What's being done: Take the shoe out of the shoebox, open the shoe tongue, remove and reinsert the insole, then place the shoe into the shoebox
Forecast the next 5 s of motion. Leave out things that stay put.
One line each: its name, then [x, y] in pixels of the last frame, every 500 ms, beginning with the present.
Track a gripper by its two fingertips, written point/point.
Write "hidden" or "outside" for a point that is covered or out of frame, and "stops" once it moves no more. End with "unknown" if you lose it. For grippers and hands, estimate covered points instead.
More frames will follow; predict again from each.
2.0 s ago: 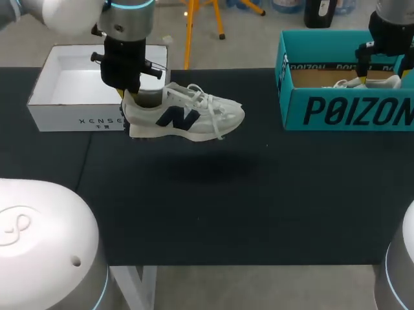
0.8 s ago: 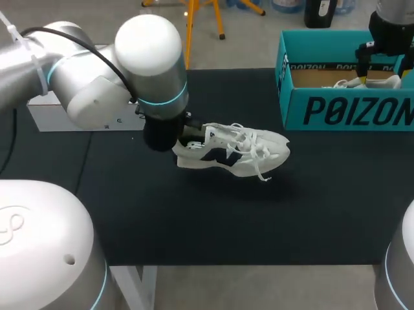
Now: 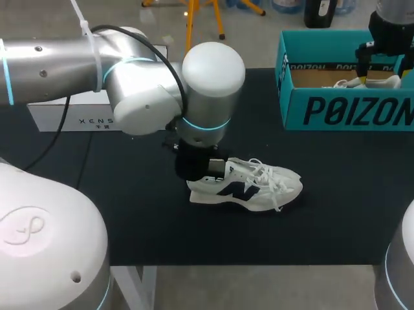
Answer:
robot's left gripper: [192, 168]/[190, 167] [194, 170]/[191, 169] [209, 157]/[185, 154] [194, 160]/[159, 169] [175, 160]/[143, 176] [161, 152]/[134, 173] [162, 152]/[142, 181] [159, 150]/[144, 183] [158, 155]/[147, 187] [170, 166]/[164, 195] [181, 170]/[176, 197]

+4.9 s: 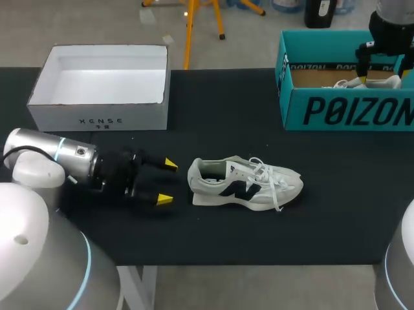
robot's left gripper: [176, 171]/[172, 198] [199, 167]/[193, 193] [200, 173]/[195, 198] [204, 173]/[201, 198] stops
robot's right gripper: [363, 83]/[397, 78] [363, 83]/[397, 78] [364, 83]/[397, 78] [364, 83]/[397, 78] [363, 83]/[397, 78] [363, 83]/[396, 78] [323, 105]/[361, 102] [279, 139]/[315, 133] [276, 145]/[312, 140] [243, 165]/[279, 164] [221, 173]/[257, 171]

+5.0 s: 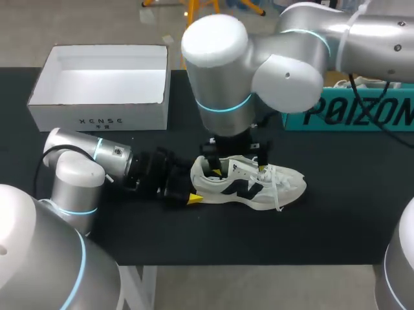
robot's right gripper: [221, 173]/[257, 171] [216, 174]/[248, 169] [228, 174]/[259, 170] [253, 169]/[261, 168] [249, 171]/[263, 170] [253, 168]/[258, 168] [274, 165]/[275, 165] [264, 161]/[277, 160] [255, 152]/[288, 138] [259, 159]/[279, 136] [243, 162]/[245, 147]

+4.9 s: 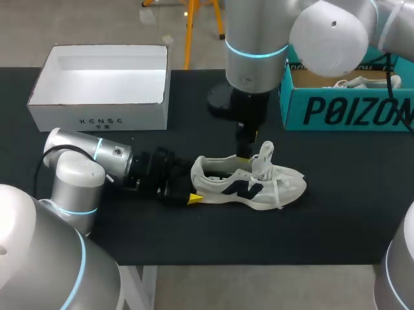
robot's right gripper: [245, 162]/[250, 143] [237, 163]/[237, 162] [238, 160]/[238, 160] [233, 168]/[233, 168] [236, 169]/[236, 169] [238, 174]/[236, 168] [237, 186]/[236, 180] [239, 188]/[239, 187] [240, 184]/[240, 184] [248, 169]/[248, 169] [243, 169]/[243, 169]

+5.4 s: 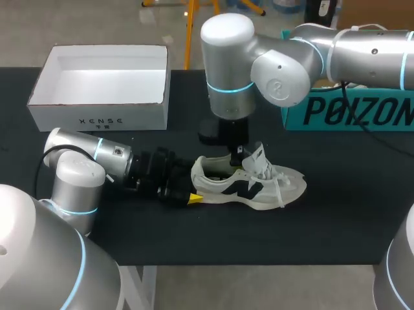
black insole: [248, 186] [248, 186] [248, 186] [248, 186] [248, 186] [248, 185] [248, 182] [250, 176] [247, 165] [230, 152] [211, 138]
robot's right gripper: [238, 170]/[239, 170] [239, 176]/[239, 165] [236, 189]/[236, 179] [235, 185]/[235, 184] [236, 185]/[236, 184] [237, 179]/[237, 179] [241, 172]/[241, 172] [246, 164]/[246, 163] [247, 152]/[247, 152] [224, 152]/[224, 152] [205, 118]/[205, 117]

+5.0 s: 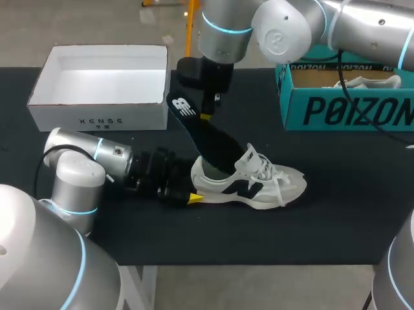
black insole: [211, 138] [217, 120] [222, 105] [222, 106] [234, 106] [250, 97] [265, 86] [263, 84] stops
robot's left gripper: [205, 174]/[203, 197] [205, 174]/[203, 197] [205, 174]/[203, 197] [205, 174]/[203, 197] [205, 174]/[203, 197] [205, 174]/[203, 197] [205, 174]/[203, 197] [205, 174]/[203, 197] [198, 175]/[198, 201] [182, 169]/[181, 195] [184, 157]/[178, 183]
robot's right gripper: [205, 118]/[205, 117] [218, 92]/[218, 92] [219, 92]/[219, 92] [217, 90]/[217, 90] [235, 92]/[236, 92] [254, 85]/[255, 84] [272, 74]/[272, 73] [269, 72]/[270, 71] stops

